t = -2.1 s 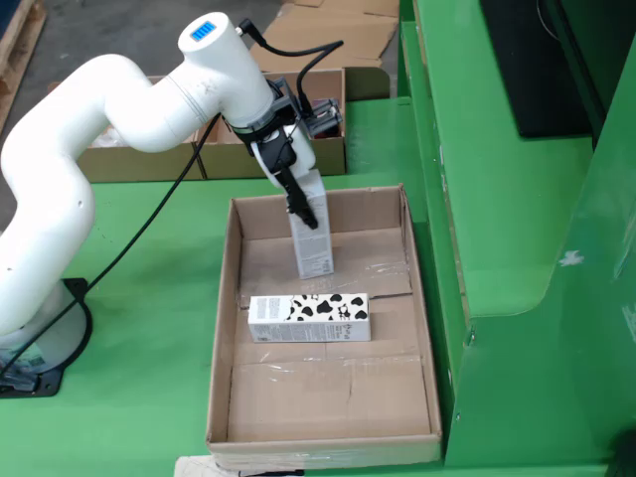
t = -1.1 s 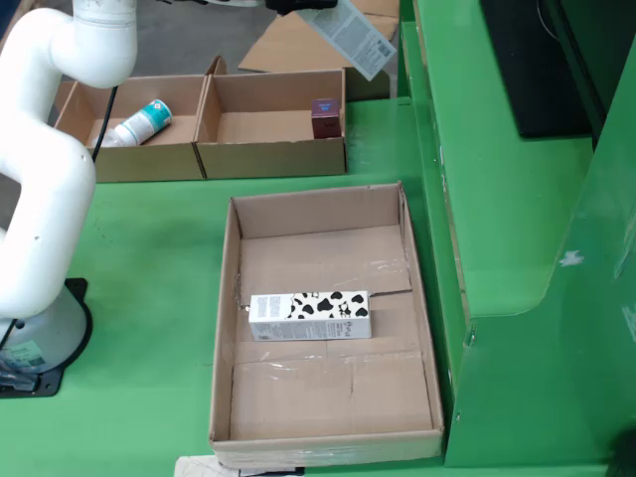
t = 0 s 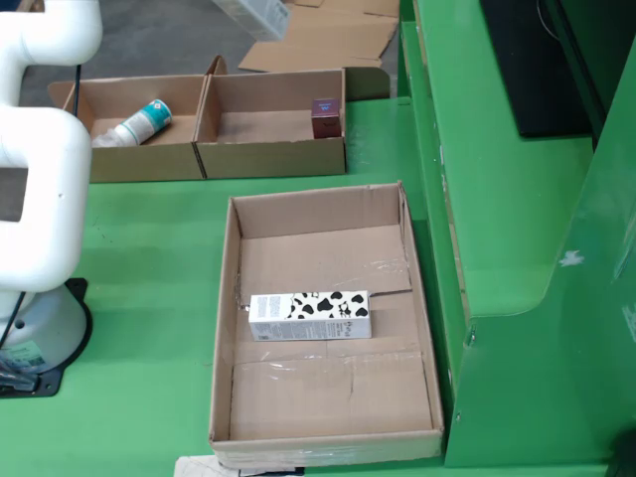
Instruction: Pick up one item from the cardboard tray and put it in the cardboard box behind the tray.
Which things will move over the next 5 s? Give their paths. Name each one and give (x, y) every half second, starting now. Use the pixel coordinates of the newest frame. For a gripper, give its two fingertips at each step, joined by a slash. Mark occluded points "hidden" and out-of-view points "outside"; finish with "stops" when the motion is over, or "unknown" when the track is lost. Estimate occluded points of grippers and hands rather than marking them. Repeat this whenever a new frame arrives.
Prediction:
tall white printed carton: (248, 3) (263, 28) (279, 59) (283, 70) (281, 82) (278, 95) (277, 99) (277, 99) (278, 100) (277, 101) (272, 101)
robot's right gripper: outside (255, 14)/(274, 12) (267, 34)/(286, 31) (270, 43)/(289, 40) (265, 48)/(283, 45) (267, 80)/(285, 78) (268, 80)/(286, 77) (268, 80)/(286, 77) (258, 80)/(289, 74) (247, 79)/(291, 72) (246, 79)/(291, 71)

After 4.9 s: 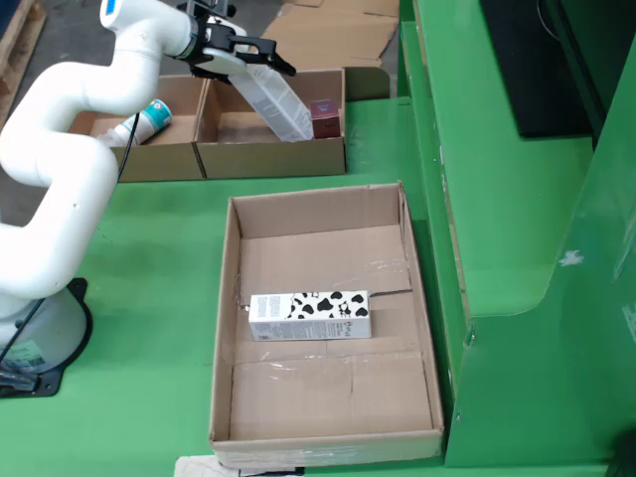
tall white printed carton: (272, 101) (272, 101) (272, 101) (272, 101) (272, 101) (272, 104) (269, 115) stops
robot's right gripper: (246, 79)/(291, 71) (246, 79)/(291, 71) (246, 79)/(291, 71) (246, 79)/(291, 71) (246, 79)/(291, 71) (246, 80)/(292, 71) (213, 3)/outside outside outside/(292, 2) (263, 37)/(322, 48) (279, 85)/(346, 103)

